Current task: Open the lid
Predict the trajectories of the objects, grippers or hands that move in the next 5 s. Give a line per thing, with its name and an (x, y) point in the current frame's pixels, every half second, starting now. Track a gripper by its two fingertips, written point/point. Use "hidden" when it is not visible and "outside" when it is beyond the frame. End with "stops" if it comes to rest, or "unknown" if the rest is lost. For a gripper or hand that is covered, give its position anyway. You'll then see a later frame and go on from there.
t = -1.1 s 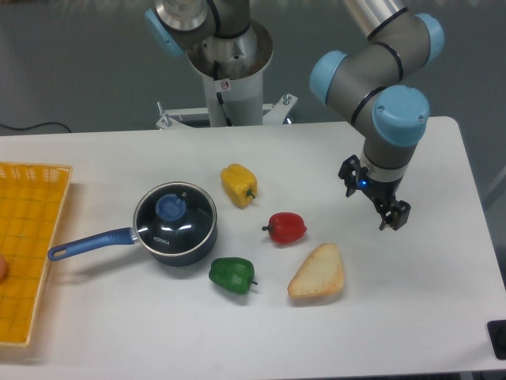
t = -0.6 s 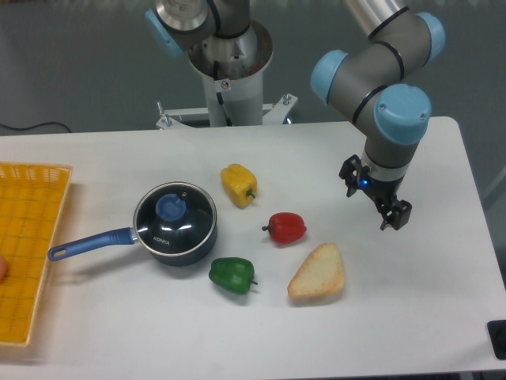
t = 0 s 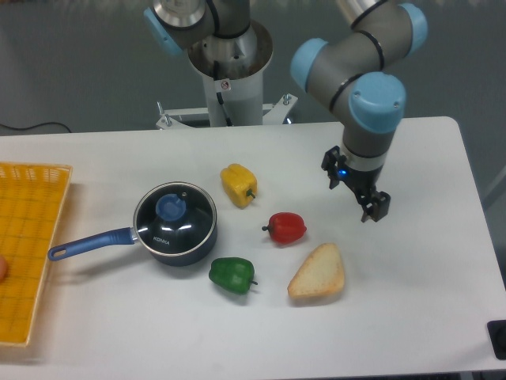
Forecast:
gripper: (365, 218)/(335, 187) (335, 214)/(307, 183) (286, 217)/(262, 185) (234, 220)/(214, 187) (209, 221)/(194, 186) (188, 223)/(177, 186) (182, 224)/(172, 187) (176, 227)/(167, 190) (177, 229)/(167, 192) stops

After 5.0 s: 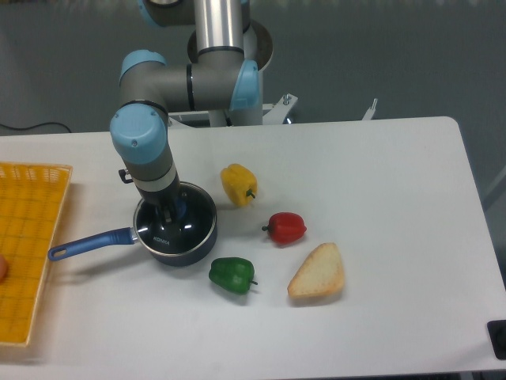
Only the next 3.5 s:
glass pot lid with blue knob: (175, 218) (175, 218) (176, 218) (177, 218) (180, 217) (182, 213) (185, 208) (188, 206)
gripper: (174, 230)/(165, 194) (175, 229)/(167, 196) (174, 225)/(168, 201) (175, 222)/(170, 203) (178, 219)/(173, 200) (184, 213)/(178, 194) (182, 207)/(175, 188) (189, 206)/(181, 187)

